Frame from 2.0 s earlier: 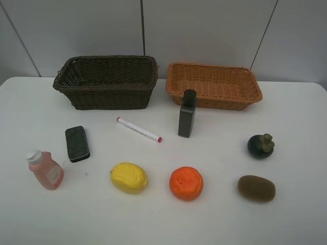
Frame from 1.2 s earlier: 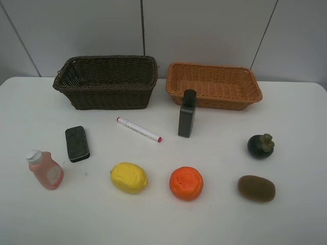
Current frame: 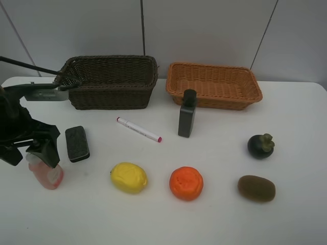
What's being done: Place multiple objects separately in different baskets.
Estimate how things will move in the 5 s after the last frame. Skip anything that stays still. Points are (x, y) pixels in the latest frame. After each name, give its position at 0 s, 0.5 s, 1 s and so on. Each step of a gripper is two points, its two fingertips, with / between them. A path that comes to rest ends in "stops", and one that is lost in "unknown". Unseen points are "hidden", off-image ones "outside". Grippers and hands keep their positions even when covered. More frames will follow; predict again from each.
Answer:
pink bottle with white cap: (46, 170) (46, 170) (46, 170) (49, 137) (52, 103) (87, 53) (92, 65) (97, 74) stops
left gripper: (15, 165)/(54, 167) (24, 170)/(61, 174) (28, 174)/(64, 178) (34, 140)/(63, 142) (39, 105)/(62, 106) (81, 56)/(94, 54) (87, 66)/(97, 68) (80, 62)/(104, 61) (49, 78)/(82, 73) (33, 135)/(69, 129) (44, 150)/(77, 143)

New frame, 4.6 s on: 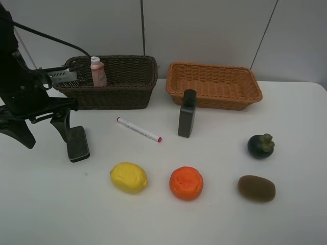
black and blue board eraser: (77, 144) (77, 144) (77, 144) (77, 144) (67, 127) (91, 45) (118, 75) (128, 81) (136, 86) hidden hidden
left gripper: (31, 149)/(67, 142) (47, 150)/(79, 143) (63, 151)/(91, 144) (68, 149)/(89, 143) (57, 130)/(81, 126) (82, 50)/(103, 45) (102, 62)/(125, 57) (107, 55)/(131, 55) (113, 58)/(136, 64) (126, 91)/(139, 104) (139, 125)/(142, 145)

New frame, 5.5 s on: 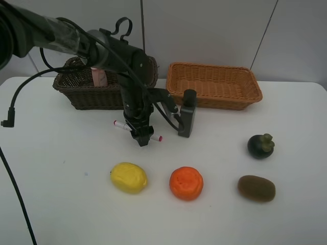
white marker with pink ends: (138, 131) (136, 134) (140, 109) (132, 63) (123, 59) (127, 81) stops
left gripper: (140, 129)/(143, 146) (141, 132)/(144, 142) (143, 106)/(147, 115) (133, 61)/(138, 67) (120, 52)/(128, 58) (111, 57)/(127, 65) (86, 81)/(112, 92) (118, 140)/(119, 163) (125, 154)/(122, 179) (127, 164)/(124, 193) (129, 168)/(126, 200)

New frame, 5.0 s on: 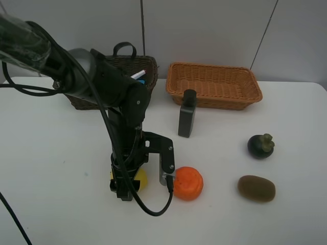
yellow lemon: (129, 178) (128, 176) (134, 149) (190, 55) (205, 58) (208, 81) (219, 78) stops
left gripper: (129, 168)/(126, 200) (128, 168)/(122, 196) (135, 142)/(138, 169) (185, 57)/(197, 70) (199, 53)/(210, 62) (176, 65)/(194, 74) (138, 55)/(170, 62) (62, 69)/(98, 72) outside outside outside

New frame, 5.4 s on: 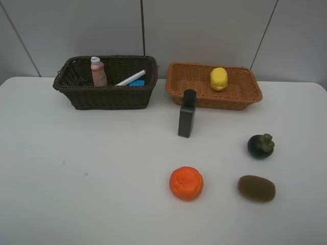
dark rectangular bottle: (187, 114) (187, 114) (187, 114) (187, 114) (187, 114) (187, 114) (188, 114) (188, 114) (190, 110) (183, 94) (156, 69)
right gripper: outside outside outside (251, 89)/(289, 106) (198, 84)/(235, 92) (179, 103)/(213, 108) (178, 113)/(212, 118) (174, 120)/(204, 125) (183, 117)/(198, 119) (177, 92)/(192, 93) (150, 66)/(165, 68)

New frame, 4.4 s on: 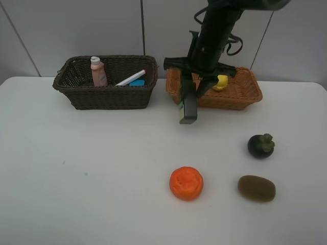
pink bottle with white cap: (99, 75) (99, 75) (99, 75) (99, 75) (90, 73) (90, 73) stops
dark rectangular bottle: (188, 100) (161, 74) (135, 48) (129, 61) (105, 80) (106, 81) stops
right gripper: (182, 97)/(197, 98) (156, 71)/(170, 73) (129, 46)/(144, 48) (122, 58)/(136, 61) (118, 58)/(146, 59) (137, 105)/(168, 99) (157, 152)/(191, 138) (173, 191)/(208, 170) (173, 196)/(207, 175) (172, 200)/(206, 180) (170, 201)/(203, 181)

